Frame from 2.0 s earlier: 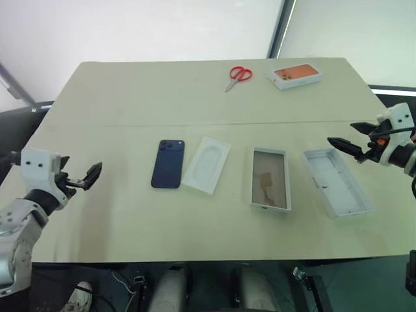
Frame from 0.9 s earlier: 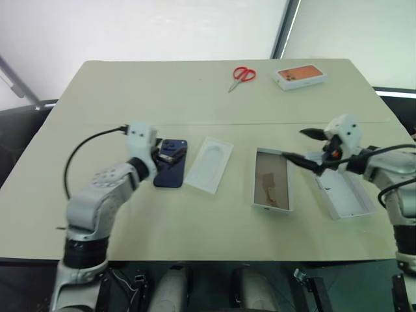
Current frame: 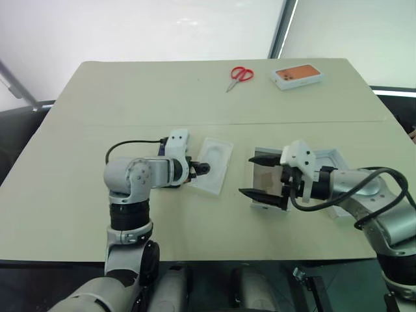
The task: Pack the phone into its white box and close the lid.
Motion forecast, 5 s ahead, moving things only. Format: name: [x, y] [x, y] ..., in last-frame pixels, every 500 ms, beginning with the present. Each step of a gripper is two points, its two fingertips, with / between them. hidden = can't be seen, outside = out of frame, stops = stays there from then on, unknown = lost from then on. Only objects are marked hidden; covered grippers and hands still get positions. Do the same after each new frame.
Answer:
white moulded insert tray: [211, 166] [213, 162] [226, 157] [239, 151] [244, 144] [285, 129] [276, 148] [267, 162] [261, 172] [265, 177] [265, 177]
left gripper: [210, 167]/[202, 172] [206, 170]/[204, 171] [217, 161]/[214, 163] [228, 151]/[225, 156] [233, 144]/[231, 147] [272, 130]/[269, 133] [262, 148]/[260, 151] [254, 160]/[251, 163] [253, 167]/[247, 171] [276, 163]/[251, 174] [247, 180]/[226, 179]
right gripper: [239, 190]/[248, 160] [243, 186]/[254, 157] [276, 183]/[290, 155] [309, 180]/[326, 153] [301, 174]/[317, 147] [300, 177]/[315, 152] [304, 176]/[321, 151] [305, 177]/[322, 151] [305, 177]/[322, 151] [302, 178]/[318, 153] [291, 176]/[300, 157]

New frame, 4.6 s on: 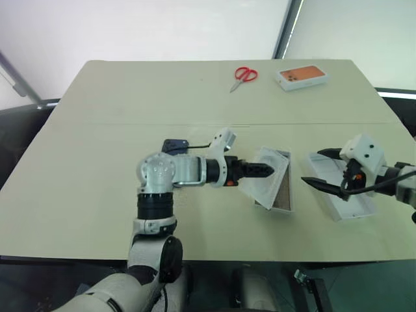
white moulded insert tray: [265, 177] [265, 177] [265, 177] [268, 177] [274, 177] [274, 176] [273, 175] [273, 174] stops
left gripper: [274, 170]/[249, 180] [241, 183]/[220, 178] [207, 195]/[190, 176] [193, 200]/[178, 175] [194, 199]/[179, 175] [197, 198]/[182, 174] [199, 197]/[183, 174] [200, 197]/[185, 173] [201, 196]/[185, 172] [200, 194]/[184, 171] [189, 181]/[173, 165]
right gripper: [301, 178]/[317, 152] [288, 175]/[296, 159] [275, 173]/[276, 165] [274, 170]/[272, 166] [274, 167]/[272, 164] [265, 167]/[264, 164] [267, 169]/[266, 166] [268, 171]/[268, 169] [263, 172]/[263, 170] [260, 176]/[260, 174] [250, 169]/[250, 167]

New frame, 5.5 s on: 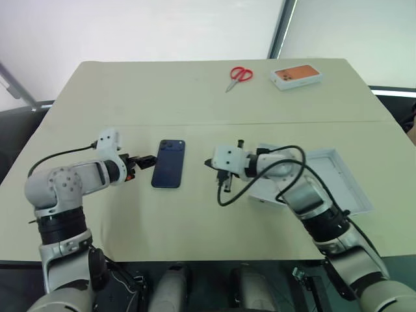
dark blue phone: [168, 164] [169, 164] [170, 162] [171, 159] [174, 154] [188, 150] [194, 154] [195, 158] [193, 155] [194, 150] [220, 157]
white moulded insert tray: [270, 173] [270, 173] [270, 173] [270, 173] [270, 173] [270, 173] [270, 173] [268, 173] [258, 172] [246, 171] [247, 171]
white box base with brown interior: [270, 175] [270, 175] [270, 175] [270, 175] [270, 175] [270, 175] [270, 175] [268, 175] [258, 174] [246, 173] [248, 173]
left gripper: [157, 159]/[150, 165] [173, 161]/[157, 171] [172, 165]/[162, 172] [171, 168]/[166, 172] [174, 163]/[170, 167] [186, 160]/[183, 164] [194, 164]/[190, 167] [194, 167]/[190, 171] [192, 165]/[188, 169] [192, 160]/[188, 164] [219, 165]/[215, 169]
right gripper: [204, 164]/[204, 162] [183, 174]/[183, 171] [183, 173]/[183, 171] [188, 172]/[188, 169] [207, 165]/[207, 163] [245, 170]/[245, 166] [262, 194]/[263, 180] [262, 211]/[264, 194] [254, 203]/[256, 197] [242, 208]/[242, 190] [251, 196]/[253, 178]

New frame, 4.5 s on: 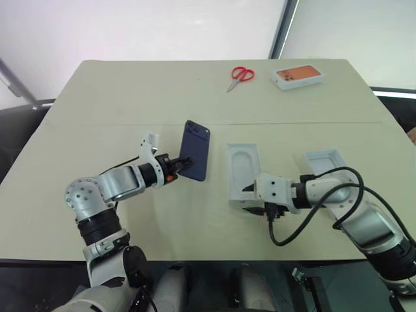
dark blue phone: [194, 150] [220, 157] [241, 164] [247, 170] [243, 169] [244, 171] [242, 171] [239, 170] [239, 170] [241, 170] [246, 171]
left gripper: [192, 160]/[188, 164] [219, 165]/[215, 169] [242, 171]/[238, 174] [248, 173]/[241, 178] [244, 164]/[227, 177] [219, 173]/[208, 181] [203, 182]/[201, 184] [198, 179]/[196, 181] [188, 182]/[187, 184] [188, 189]/[187, 190] [187, 194]/[186, 196]
right gripper: [242, 208]/[242, 190] [251, 196]/[253, 178] [260, 187]/[264, 169] [267, 187]/[271, 169] [268, 187]/[272, 169] [269, 183]/[273, 166] [260, 178]/[263, 164] [239, 172]/[241, 167] [222, 173]/[223, 170] [218, 174]/[218, 172] [228, 172]/[229, 170]

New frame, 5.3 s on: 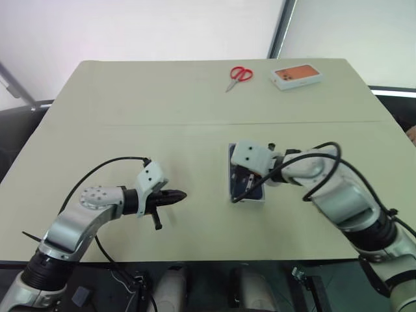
dark blue phone: [246, 171] [246, 171] [253, 175] [261, 179] [267, 183] stops
white moulded insert tray: [246, 172] [246, 172] [253, 176] [261, 180] [267, 184] stops
white box base with brown interior: [245, 173] [245, 173] [252, 177] [260, 181] [267, 185] stops
white box lid with blue phone picture: [337, 182] [337, 182] [337, 182] [337, 182] [337, 182] [337, 182] [338, 183] [337, 178] [313, 148] [267, 116] [232, 167]
left gripper: [187, 194]/[186, 196] [211, 181]/[210, 183] [226, 189]/[225, 190] [240, 196]/[239, 198] [252, 201]/[251, 203] [250, 200]/[249, 201] [232, 191]/[231, 193] [231, 189]/[229, 191] [221, 182]/[220, 184] [207, 172]/[206, 174] [211, 169]/[209, 171]
right gripper: [233, 168]/[233, 166] [281, 174]/[281, 172] [284, 180]/[284, 178] [287, 186]/[287, 184] [291, 194]/[291, 192] [290, 198]/[290, 196] [302, 196]/[315, 171] [308, 184]/[331, 176] [295, 153]/[308, 151] [262, 120]/[267, 122] [228, 162]/[234, 166]

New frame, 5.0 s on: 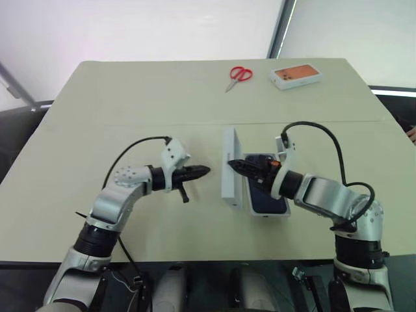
white box lid with blue phone picture: [232, 167] [253, 171] [252, 175] [254, 176] [262, 176] [269, 179] [270, 181] stops
left gripper: [211, 169]/[209, 171] [246, 171]/[245, 173] [245, 157]/[244, 159] [227, 170]/[226, 172] [238, 178]/[237, 180] [247, 183]/[246, 185] [249, 190]/[248, 192] [251, 193]/[249, 194] [250, 189]/[249, 191] [249, 188]/[248, 190] [245, 185]/[243, 187]
right gripper: [228, 162]/[234, 166] [260, 142]/[271, 148] [281, 164]/[304, 147] [288, 165]/[293, 160] [284, 169]/[285, 167] [287, 176]/[288, 173] [288, 177]/[290, 175] [290, 177]/[291, 175] [291, 179]/[292, 177] stops

